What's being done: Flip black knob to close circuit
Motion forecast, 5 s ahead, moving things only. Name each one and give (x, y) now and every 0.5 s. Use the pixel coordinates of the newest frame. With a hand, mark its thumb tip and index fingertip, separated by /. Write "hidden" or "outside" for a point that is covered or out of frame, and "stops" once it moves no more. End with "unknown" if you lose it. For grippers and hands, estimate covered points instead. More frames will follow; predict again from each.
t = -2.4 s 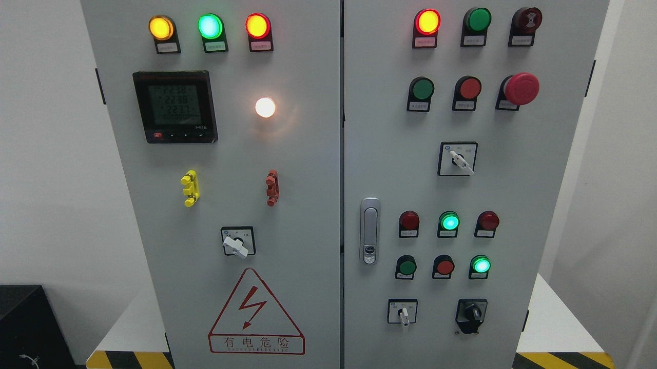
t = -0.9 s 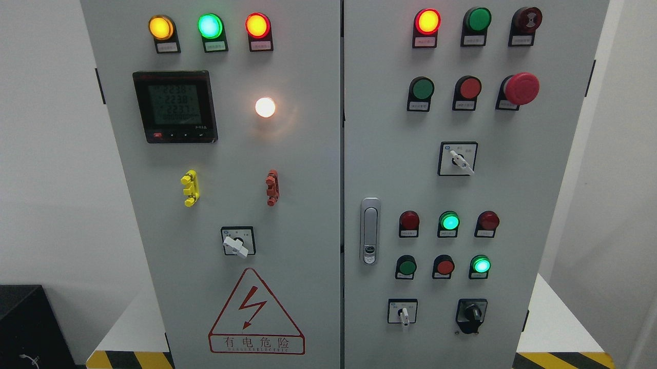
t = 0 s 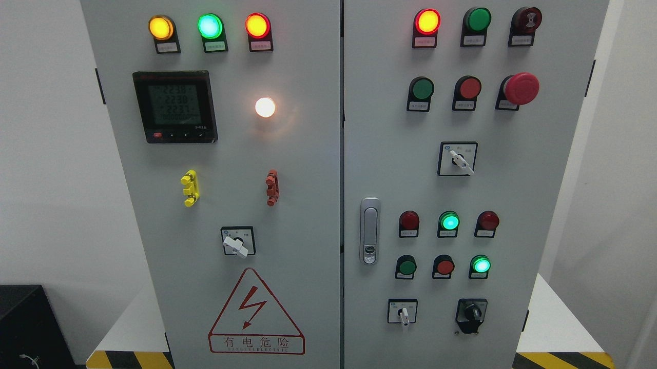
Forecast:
right robot hand: outside outside outside outside outside outside (457, 347)/(499, 335) (457, 343)/(499, 332) (457, 336)/(500, 327) (456, 331)/(500, 320) (456, 328)/(500, 316)

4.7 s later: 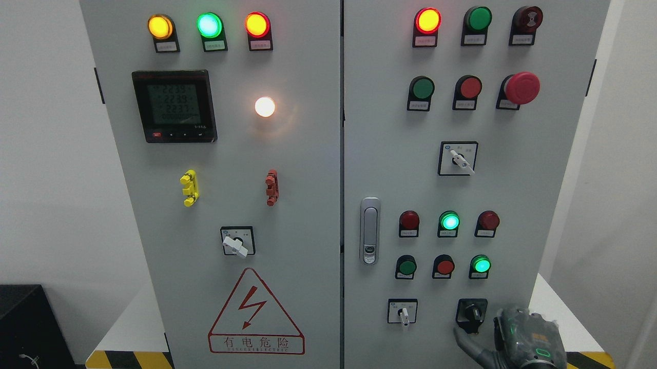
right robot hand: (456, 329)/(500, 318) (457, 328)/(500, 315) (458, 327)/(501, 313) (460, 326)/(503, 312) (461, 326)/(505, 313) (463, 325)/(507, 313) (465, 325)/(511, 314) (468, 325)/(513, 313) (472, 326)/(515, 313) (476, 327)/(519, 313) (477, 328)/(521, 313)

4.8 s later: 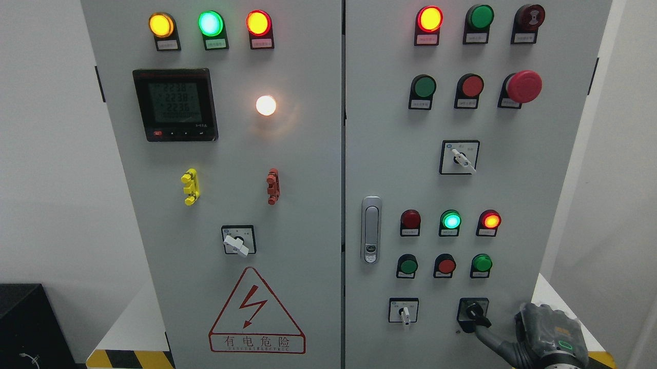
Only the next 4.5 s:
right robot hand: (477, 328)/(521, 313) (477, 328)/(521, 313) (474, 327)/(517, 313) (469, 326)/(512, 314) (463, 325)/(507, 315) (459, 329)/(500, 319) (456, 336)/(494, 327) (460, 352)/(483, 345) (464, 368)/(471, 363) (466, 358)/(479, 343)

